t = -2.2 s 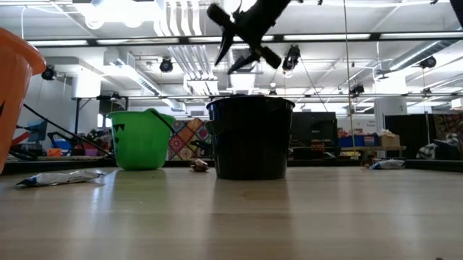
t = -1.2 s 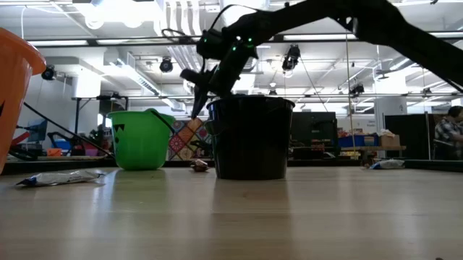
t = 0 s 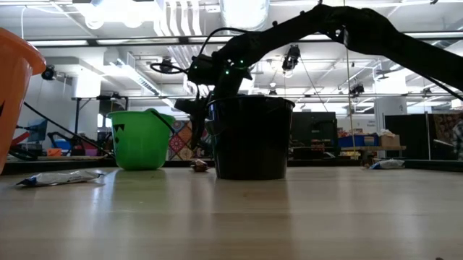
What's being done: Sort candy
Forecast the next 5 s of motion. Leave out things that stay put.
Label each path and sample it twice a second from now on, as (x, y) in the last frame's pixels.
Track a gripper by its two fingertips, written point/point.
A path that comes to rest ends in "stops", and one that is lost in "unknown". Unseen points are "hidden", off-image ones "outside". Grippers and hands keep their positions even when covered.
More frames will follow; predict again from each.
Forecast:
brown wrapped candy: (199, 165) (199, 165) (198, 165) (199, 160) (204, 121) (214, 74) (227, 69) (239, 68) (253, 84) hidden hidden
robot's left gripper: outside outside outside outside outside outside outside (105, 2)/outside (102, 6)/(101, 4) (102, 8)/(101, 7) (118, 40)/(120, 39)
robot's right gripper: (193, 147)/(206, 152) (191, 153)/(204, 158) (192, 167)/(203, 171) (196, 167)/(197, 167) (201, 119)/(202, 119) (216, 75)/(217, 75) (226, 72)/(226, 72) (237, 67)/(238, 67) (253, 95)/(258, 96) (234, 86)/(249, 90) (234, 42)/(245, 45)

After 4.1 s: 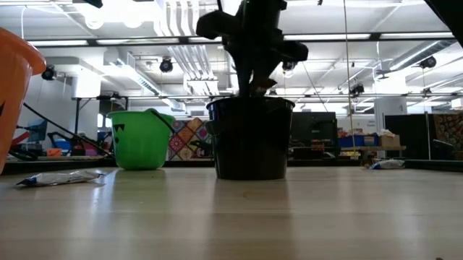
silver and blue candy bar: (61, 178) (61, 178) (61, 178) (61, 178) (61, 178) (61, 178) (61, 178) (61, 178) (71, 175) (80, 172) (102, 145)
robot's left gripper: (102, 6)/(101, 4) (102, 15)/(102, 14) (122, 45)/(123, 44) (133, 77)/(136, 75) (140, 92)/(145, 88) (104, 101)/(109, 100) (77, 120)/(81, 119) (65, 162)/(72, 161) (62, 182)/(69, 182) (73, 179)/(73, 179) (100, 145)/(100, 145)
robot's right gripper: (246, 94)/(254, 95) (230, 80)/(245, 84) (241, 36)/(251, 39) (274, 22)/(282, 23) (292, 26)/(299, 25) stops

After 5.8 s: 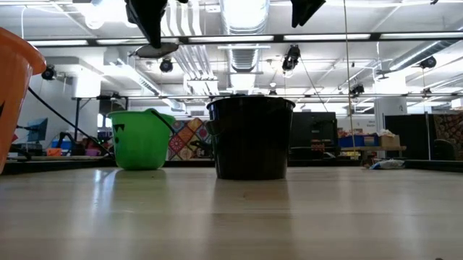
silver and blue candy bar: (155, 51) (154, 69) (146, 85) (145, 89) hidden hidden hidden hidden hidden hidden hidden
robot's left gripper: (157, 49)/(157, 49) (155, 66)/(155, 66) (144, 85)/(144, 85) (147, 86)/(147, 86) (144, 87)/(146, 86) (158, 87)/(159, 85) (161, 106)/(161, 104) (179, 82)/(177, 79) (170, 58)/(167, 54) (163, 52)/(160, 47) (145, 39)/(141, 34)
robot's right gripper: (294, 28)/(300, 26) (294, 28)/(300, 27) (297, 29)/(303, 28) (297, 29)/(303, 28) (296, 29)/(303, 28) (298, 37)/(307, 37) (312, 67)/(321, 64) (332, 91)/(343, 87) (357, 72)/(371, 71) (400, 45)/(417, 46) outside

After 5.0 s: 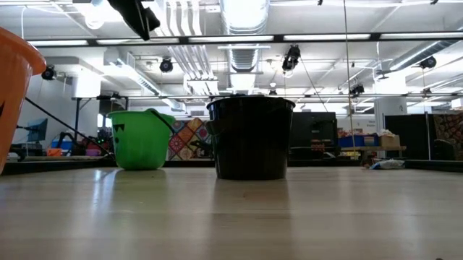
red wrapped candy: hidden hidden hidden hidden hidden hidden hidden hidden (368, 33) (279, 13) hidden
robot's left gripper: (145, 39)/(141, 34) (144, 34)/(139, 28) (143, 34)/(139, 28) (143, 34)/(139, 28) (143, 34)/(139, 28) (143, 34)/(139, 28) (133, 37)/(128, 31) (131, 34)/(127, 28) (133, 27)/(130, 22) (156, 11)/(153, 3) (183, 8)/outside
robot's right gripper: outside outside outside outside outside outside outside outside (360, 33)/(360, 33) (283, 13)/(283, 13) outside

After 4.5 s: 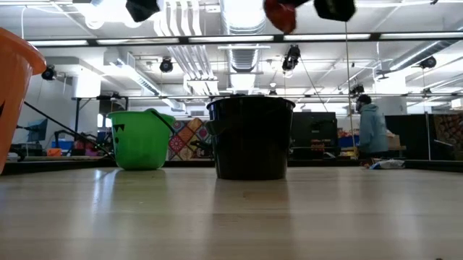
robot's left gripper: (156, 11)/(153, 3) (183, 8)/outside outside outside outside outside outside outside outside outside outside
robot's right gripper: (283, 13)/(283, 13) outside outside outside outside outside outside outside outside outside outside/(235, 14)

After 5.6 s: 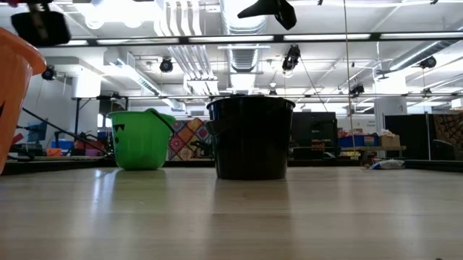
robot's left gripper: outside outside outside (63, 39)/(48, 25) (97, 43)/(89, 35) (99, 42)/(90, 36) (102, 40)/(93, 33) (117, 1)/outside outside outside outside
robot's right gripper: outside/(237, 16) (229, 2)/(237, 17) (232, 7)/(240, 22) (294, 53)/(307, 62) (364, 39)/(378, 48) outside outside outside outside outside outside

